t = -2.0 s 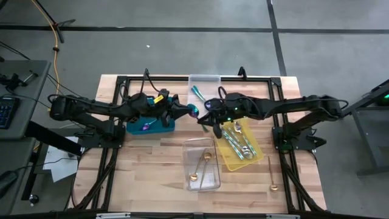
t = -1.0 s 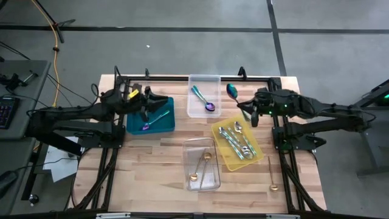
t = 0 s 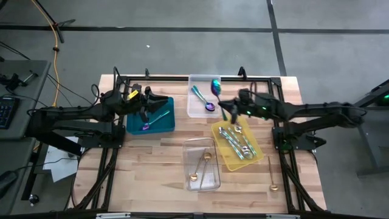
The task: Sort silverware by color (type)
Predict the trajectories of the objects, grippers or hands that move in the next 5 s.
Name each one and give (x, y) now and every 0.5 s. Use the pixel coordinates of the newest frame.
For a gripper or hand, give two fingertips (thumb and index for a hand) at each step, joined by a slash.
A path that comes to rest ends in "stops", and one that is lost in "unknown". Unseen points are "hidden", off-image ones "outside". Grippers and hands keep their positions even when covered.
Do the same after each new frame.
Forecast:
large iridescent spoon: (219, 100) (212, 100) (206, 101) (201, 101) stops
robot's left gripper: (168, 98)/(168, 101) (168, 97)/(168, 100) (166, 95)/(166, 98) (167, 95)/(166, 98) (167, 96)/(166, 98) (167, 95)/(166, 99) (169, 101)/(169, 105) stops
robot's right gripper: (219, 103)/(219, 103) (205, 90)/(205, 90) (203, 99)/(203, 99) (203, 99)/(204, 98) (210, 100)/(213, 98) (223, 111)/(224, 108) (228, 114)/(227, 109) (228, 114)/(227, 109) (228, 114)/(227, 109) (228, 133)/(227, 131) (258, 168)/(262, 167)

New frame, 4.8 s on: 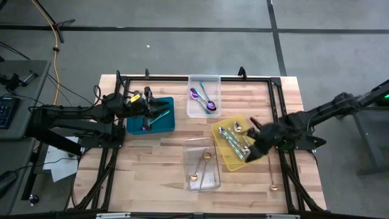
gold spoon: (272, 174) (272, 174) (272, 174) (272, 174) (271, 174) (271, 177) (271, 184) (267, 189) (262, 195) stops
robot's right gripper: (245, 161)/(247, 160) (268, 172)/(272, 172) (270, 169)/(274, 168) (268, 168)/(273, 167) (267, 170)/(270, 169) (269, 172)/(269, 172) (271, 182)/(271, 182) (259, 183)/(259, 182) (254, 181)/(254, 181) (256, 207)/(259, 202) (261, 202)/(265, 195)

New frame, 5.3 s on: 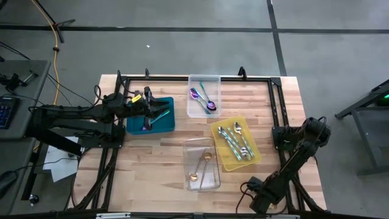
gold spoon: (261, 196) (261, 196) (261, 196) (261, 196) hidden (235, 155) (206, 111) (206, 111) (206, 111) (206, 111) (206, 123)
robot's left gripper: (169, 103)/(170, 107) (169, 103)/(170, 107) (169, 102)/(170, 106) (169, 102)/(170, 106) (169, 102)/(170, 106) (166, 96)/(166, 100) (176, 102)/(176, 106) (182, 106)/(181, 110) stops
robot's right gripper: (262, 202)/(266, 195) (264, 203)/(268, 197) (266, 201)/(266, 200) (265, 199)/(265, 199) (268, 199)/(268, 199) (230, 146)/(230, 146) (206, 117)/(206, 117) stops

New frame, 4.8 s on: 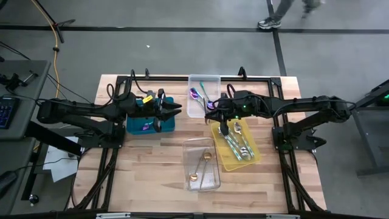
gold spoon: (206, 111) (205, 140) (204, 162) (203, 166) (209, 170) stops
gold spoon: (198, 165) (198, 165) (198, 165) (198, 166) (203, 169) stops
robot's left gripper: (182, 107)/(182, 111) (182, 107)/(182, 111) (182, 107)/(182, 111) (182, 107)/(182, 111) (182, 107)/(182, 111) (182, 107)/(182, 111) (178, 105)/(178, 109) (178, 105)/(178, 106) (179, 108)/(179, 108) (170, 105)/(170, 105) (151, 105)/(151, 105)
robot's right gripper: (205, 116)/(205, 116) (204, 135)/(204, 135) (207, 172)/(207, 172) (202, 171)/(203, 171) (202, 172)/(203, 171) (208, 159)/(209, 157) (218, 113)/(218, 111) (217, 102)/(217, 102) (224, 108)/(224, 108) stops

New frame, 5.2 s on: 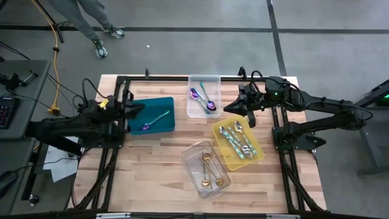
robot's left gripper: (146, 105)/(146, 105) (141, 109)/(141, 109) (143, 113)/(143, 113) (148, 116)/(148, 116) (152, 119)/(152, 119) (152, 120)/(152, 120) (152, 120)/(152, 120) (152, 120)/(152, 120) (152, 122)/(152, 122) stops
robot's right gripper: (224, 109)/(224, 109) (224, 109)/(224, 109) (224, 109)/(224, 109) (234, 109)/(234, 109) (256, 111)/(256, 111) (250, 120)/(250, 120) (251, 118)/(251, 118) (244, 124)/(244, 124) stops

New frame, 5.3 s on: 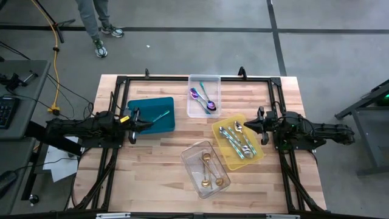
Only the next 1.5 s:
human hand: outside (0, 173)/(9, 168) (0, 177)/(3, 173) (0, 178)/(3, 175)

